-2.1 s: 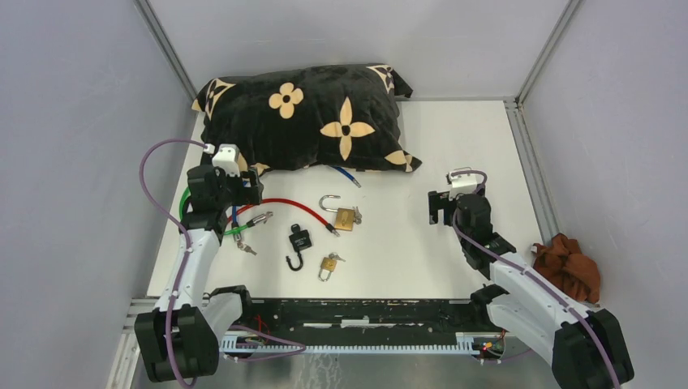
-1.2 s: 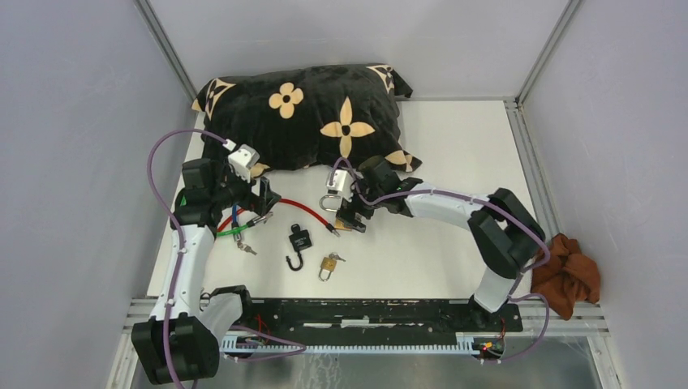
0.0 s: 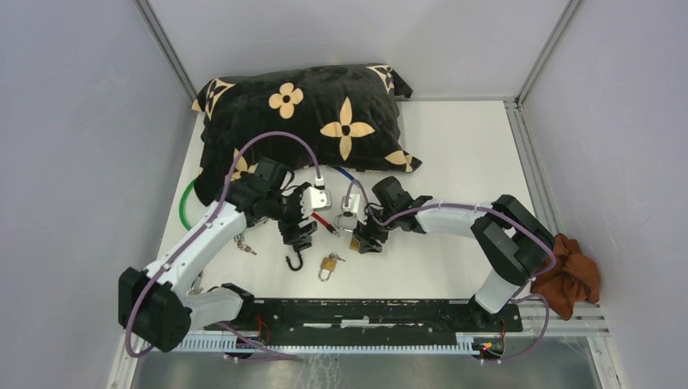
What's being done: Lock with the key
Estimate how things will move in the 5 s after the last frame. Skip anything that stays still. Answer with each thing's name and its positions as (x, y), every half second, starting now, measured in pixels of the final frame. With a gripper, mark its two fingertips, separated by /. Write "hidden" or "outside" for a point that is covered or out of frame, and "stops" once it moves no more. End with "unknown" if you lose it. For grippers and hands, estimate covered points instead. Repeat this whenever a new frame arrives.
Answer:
large brass padlock: (351, 234) (358, 239) (361, 241) (361, 237) (360, 241) (360, 245) (361, 239) (357, 233) (360, 225) stops
robot's left gripper: (308, 214)/(311, 239) (342, 221)/(336, 248) (352, 231)/(350, 234) (350, 233)/(350, 233) (351, 243)/(351, 243) (351, 246)/(351, 246) (333, 219)/(339, 236) (338, 226)/(342, 241) (344, 228)/(344, 228) (343, 221)/(343, 221) (342, 220)/(342, 220)
robot's right gripper: (360, 248)/(363, 230) (362, 252)/(365, 235) (364, 255)/(366, 238) (368, 246)/(375, 222) (365, 248)/(370, 226) (360, 258)/(360, 254) (365, 242)/(365, 238) (360, 240)/(360, 235) (357, 240)/(356, 216) (355, 237)/(355, 210) (355, 228)/(354, 223)

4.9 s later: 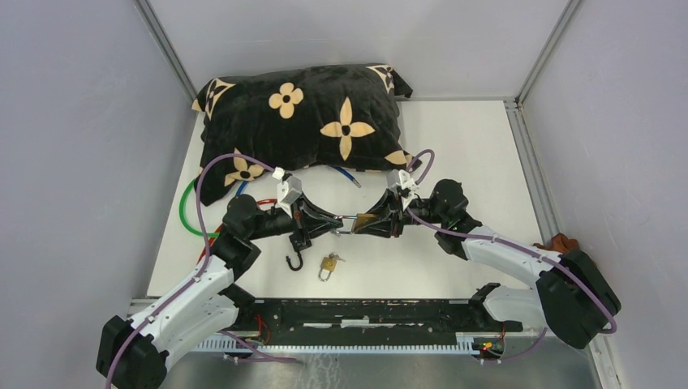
large brass padlock: (360, 224) (361, 222) (360, 216) (355, 192) (351, 185) (349, 208) (346, 217) (344, 218) (336, 207) (365, 215) (405, 230)
bunch of silver keys: hidden hidden (378, 230) (370, 206) (369, 197) (369, 211) (366, 220) (369, 222) (401, 209) (425, 206) (444, 206)
robot's left gripper: (342, 221)/(342, 221) (347, 220)/(347, 220) (351, 213)/(351, 213) (343, 187)/(343, 187) (342, 183)/(342, 183) (341, 203)/(341, 203) (336, 214)/(336, 214) (336, 215)/(336, 215) (323, 201)/(323, 201) (364, 212)/(364, 212) (407, 226)/(406, 235)
robot's right gripper: (355, 228)/(354, 223) (356, 228)/(355, 223) (354, 222)/(353, 217) (343, 195)/(343, 190) (338, 190)/(338, 184) (352, 221)/(351, 195) (366, 227)/(366, 212) (359, 223)/(359, 223) (403, 205)/(403, 205) (443, 204)/(454, 205) (455, 192)/(474, 194)

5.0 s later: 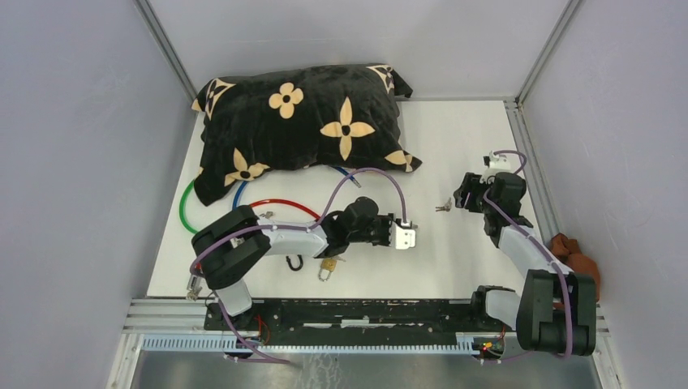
large brass padlock: (404, 229) (410, 242) (407, 242) (412, 243) (417, 245) (418, 245) stops
blue cable lock: (282, 187) (282, 187) (282, 187) (299, 197) (319, 208) (323, 210) (330, 209) (330, 195) (329, 178) (328, 161) (332, 157)
robot's left gripper: (405, 226)/(405, 230) (410, 221)/(411, 253) (285, 169)/(311, 179) (269, 183)/(292, 188) (280, 173)/(300, 188) (274, 178)/(296, 192) (312, 187)/(321, 213) (327, 187)/(327, 189) (324, 179)/(324, 181) (315, 168)/(325, 188) (289, 175)/(308, 199)
robot's right gripper: (456, 193)/(474, 195) (400, 189)/(417, 180) (347, 186)/(359, 174) (362, 194)/(362, 194) (395, 240)/(405, 227) (366, 215)/(367, 212) (375, 208)/(375, 208) (380, 208)/(380, 208) (382, 212)/(391, 199) (391, 187)/(392, 185) (385, 129)/(387, 127)

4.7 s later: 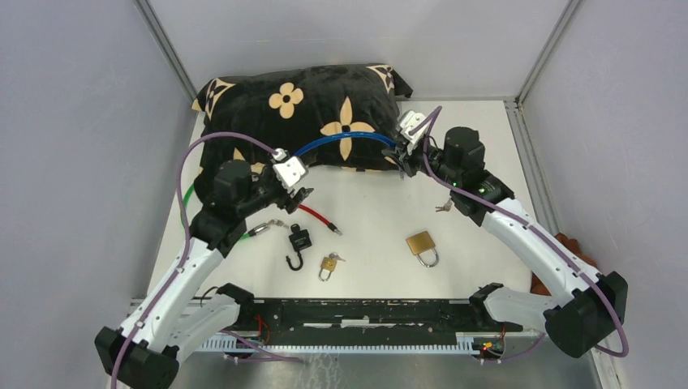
blue cable lock: (328, 154) (335, 159) (340, 163) (334, 148) (329, 146) (319, 145) (298, 160) (272, 187) (262, 198) (265, 202) (264, 204)
robot's left gripper: (297, 165)/(313, 188) (294, 192)/(312, 213) (298, 210)/(310, 235) (287, 194)/(304, 214) (301, 204)/(311, 219) (315, 211)/(316, 211) (274, 196)/(275, 197) (262, 216)/(263, 218) (263, 220)/(264, 221) stops
robot's right gripper: (386, 148)/(387, 146) (383, 126)/(384, 123) (374, 114)/(375, 111) (367, 111)/(368, 109) (364, 105)/(365, 103) (352, 110)/(353, 108) (306, 150)/(307, 147) (289, 161)/(290, 157) (283, 169)/(283, 165) (290, 169)/(291, 166) (284, 176)/(284, 173)

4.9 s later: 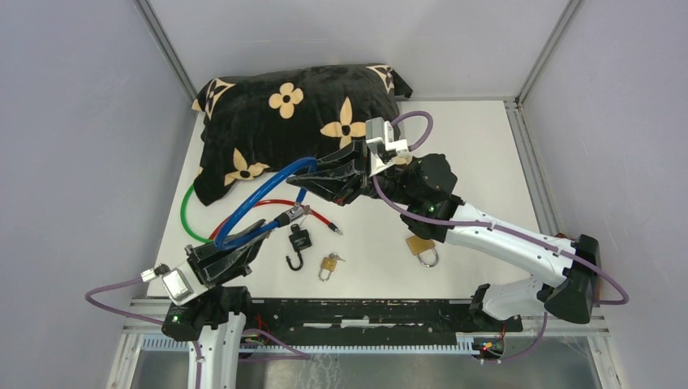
blue cable lock: (265, 204) (262, 203) (258, 202) (252, 204) (246, 205) (239, 196) (221, 172) (239, 166) (267, 169) (291, 196) (296, 207)
robot's left gripper: (265, 222)/(266, 224) (265, 223)/(266, 224) (256, 220)/(257, 222) (250, 221)/(251, 223) (252, 217)/(253, 218) (251, 217)/(252, 219) (247, 200)/(251, 207) (246, 200)/(247, 201) (275, 204)/(276, 205) (281, 214)/(282, 215) (279, 215)/(280, 217)
robot's right gripper: (288, 174)/(289, 170) (283, 178)/(283, 174) (279, 181)/(279, 178) (277, 209)/(275, 191) (279, 225)/(273, 192) (280, 225)/(277, 213) (280, 218)/(278, 206) (268, 218)/(267, 206) (305, 248)/(303, 217) (318, 225)/(321, 186) (315, 218)/(312, 187)

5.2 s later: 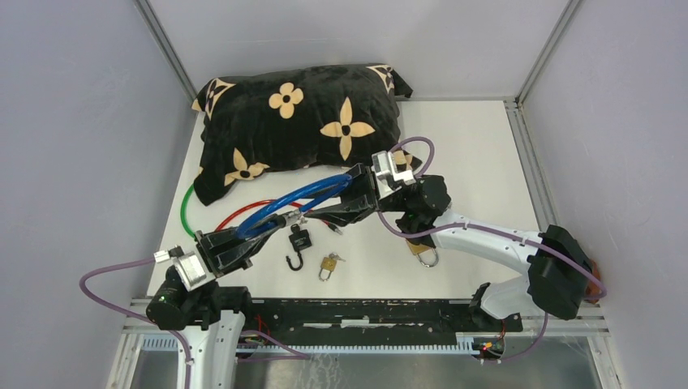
blue cable lock: (294, 207) (281, 208) (269, 209) (258, 205) (254, 203) (255, 198) (264, 188) (249, 195) (250, 205) (250, 229) (229, 252)
robot's left gripper: (277, 217)/(278, 219) (273, 219)/(275, 221) (270, 219)/(271, 221) (263, 222)/(264, 224) (265, 222)/(266, 224) (267, 224)/(268, 226) (261, 192)/(267, 204) (260, 186)/(268, 200) (263, 196)/(265, 200) (261, 199)/(263, 203) (257, 189)/(259, 192)
robot's right gripper: (305, 210)/(303, 195) (281, 201)/(280, 197) (290, 218)/(289, 214) (283, 231)/(276, 210) (287, 248)/(276, 217) (280, 234)/(277, 226) (286, 215)/(287, 205) (273, 215)/(274, 204) (272, 221)/(272, 202) (292, 224)/(293, 182) (292, 220)/(294, 182)

